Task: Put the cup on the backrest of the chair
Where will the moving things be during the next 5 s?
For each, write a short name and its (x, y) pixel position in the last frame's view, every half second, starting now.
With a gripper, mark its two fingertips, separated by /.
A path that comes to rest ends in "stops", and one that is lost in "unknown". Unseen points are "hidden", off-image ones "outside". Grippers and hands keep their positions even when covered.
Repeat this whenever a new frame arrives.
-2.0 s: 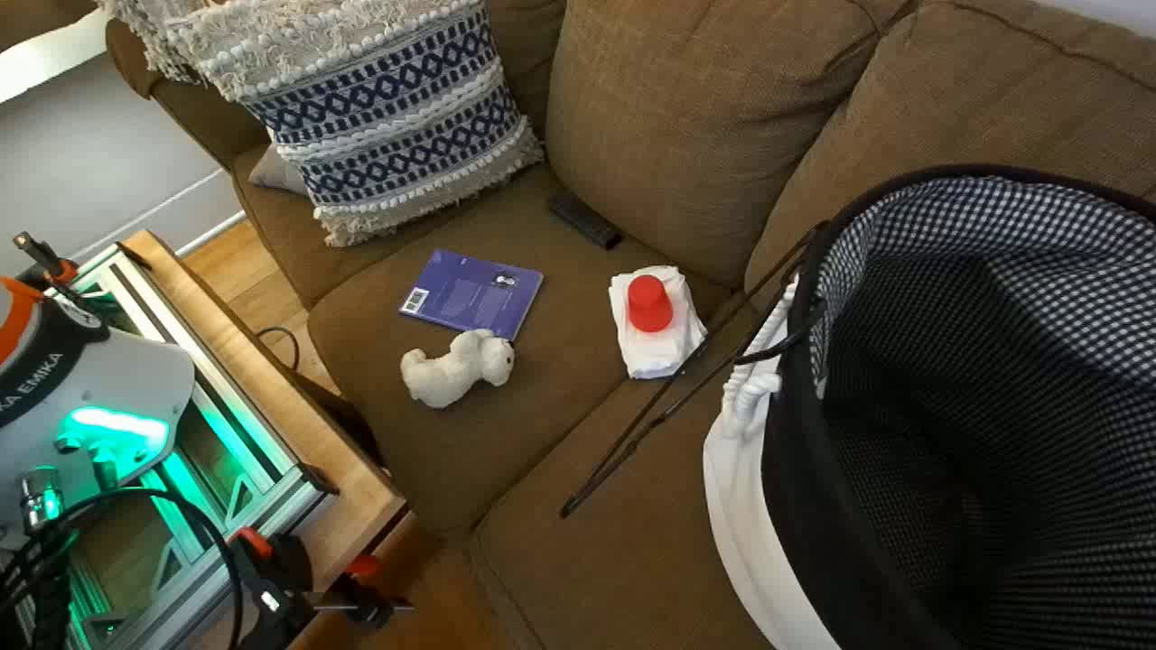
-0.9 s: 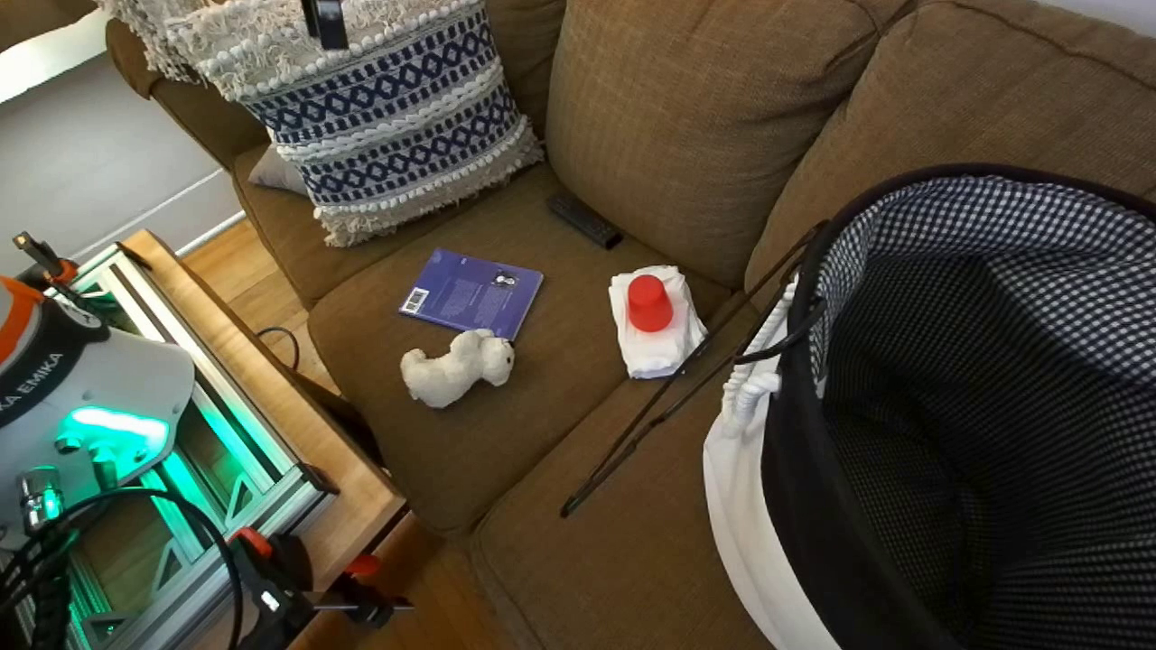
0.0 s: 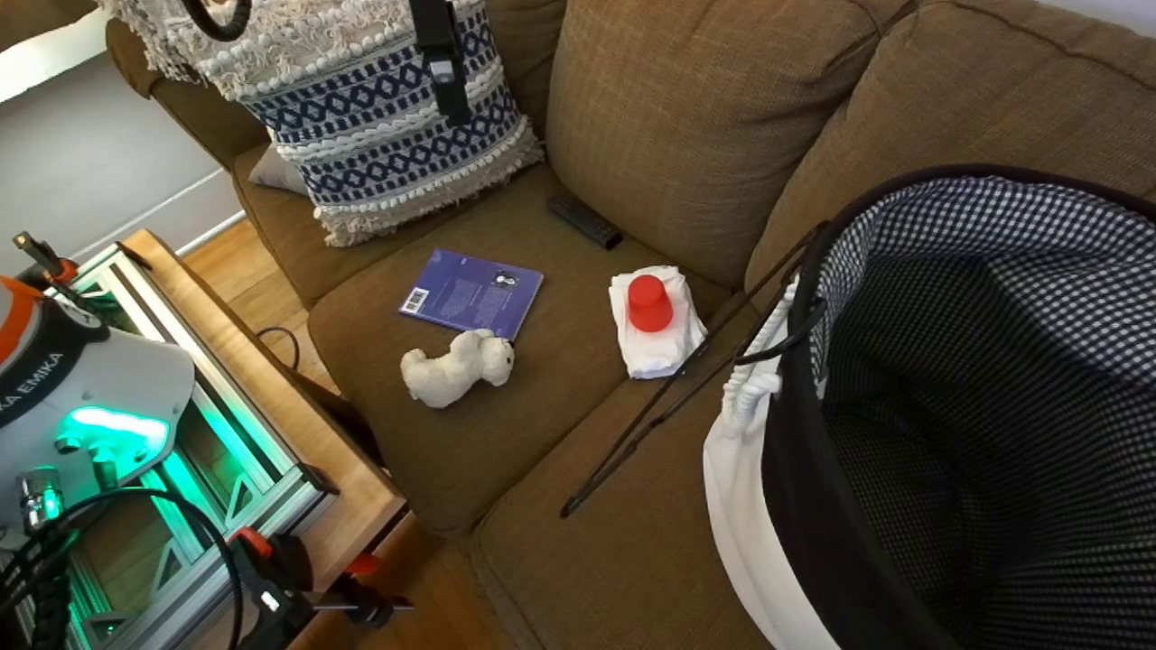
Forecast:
gripper: (458, 113)/(465, 125) (492, 132)/(508, 122) (569, 228)/(591, 196) (570, 208)/(593, 169) (522, 307)/(552, 271) (551, 327)/(577, 301) (560, 308)/(586, 280) (565, 335)/(593, 297) (586, 320)/(612, 279) (600, 317)/(618, 276) (620, 320)/(638, 279)

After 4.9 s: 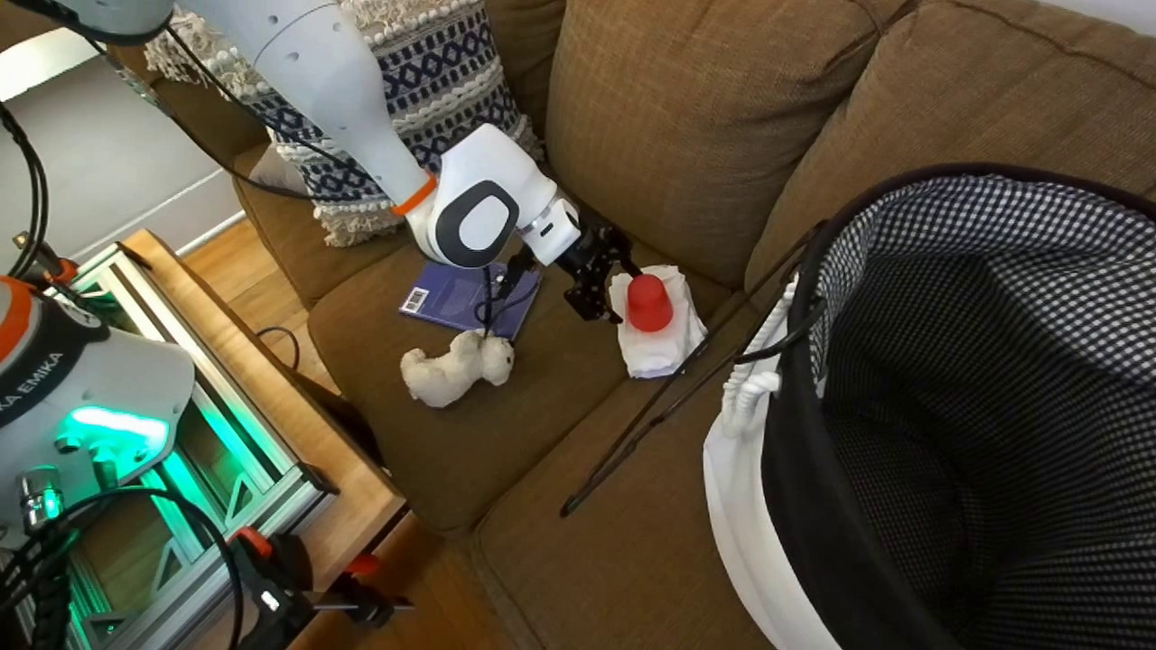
gripper: (617, 320)/(635, 279) (637, 311)/(655, 271) (637, 312)/(650, 282) (625, 313)/(645, 270) (628, 314)/(647, 271) (626, 315)/(646, 273) (628, 293)/(642, 248) (634, 309)/(650, 262) (633, 326)/(650, 280) (634, 329)/(651, 284) (637, 316)/(651, 274)

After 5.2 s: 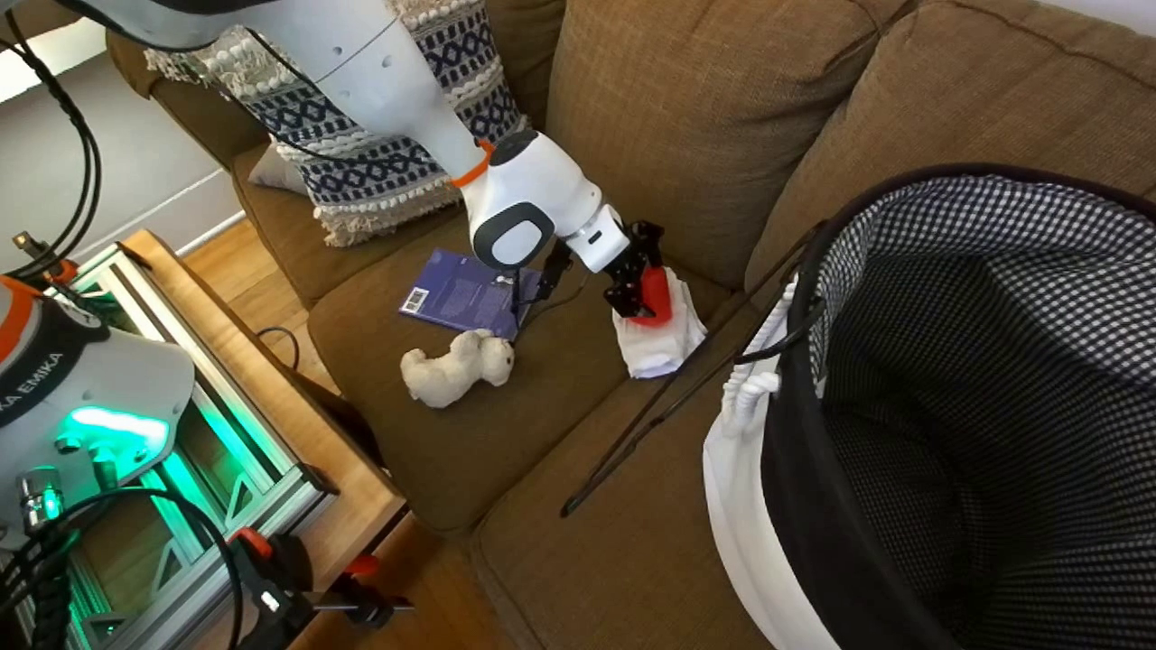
red plastic cup: (648, 296) (648, 303) (648, 306) (648, 307) (648, 307) (648, 307) (648, 308) (651, 296) (659, 243) (670, 158) (674, 134)
gripper: (650, 314)/(664, 271) (654, 336)/(670, 292) (652, 333)/(670, 289) (652, 305)/(662, 259) (642, 306)/(650, 262) (648, 305)/(657, 261) (653, 320)/(662, 284) (655, 317)/(662, 287) (669, 255)/(668, 223) (687, 138)/(684, 100) (707, 88)/(699, 51)

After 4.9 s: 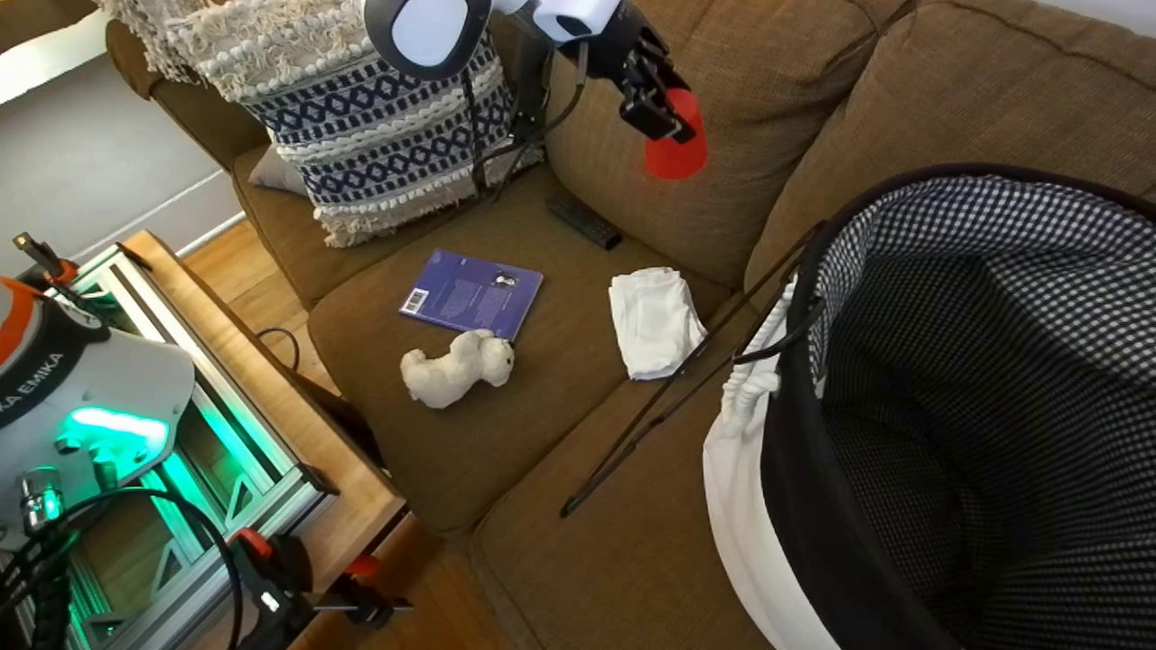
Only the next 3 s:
gripper: (687, 139)/(683, 102) outside outside outside outside outside outside

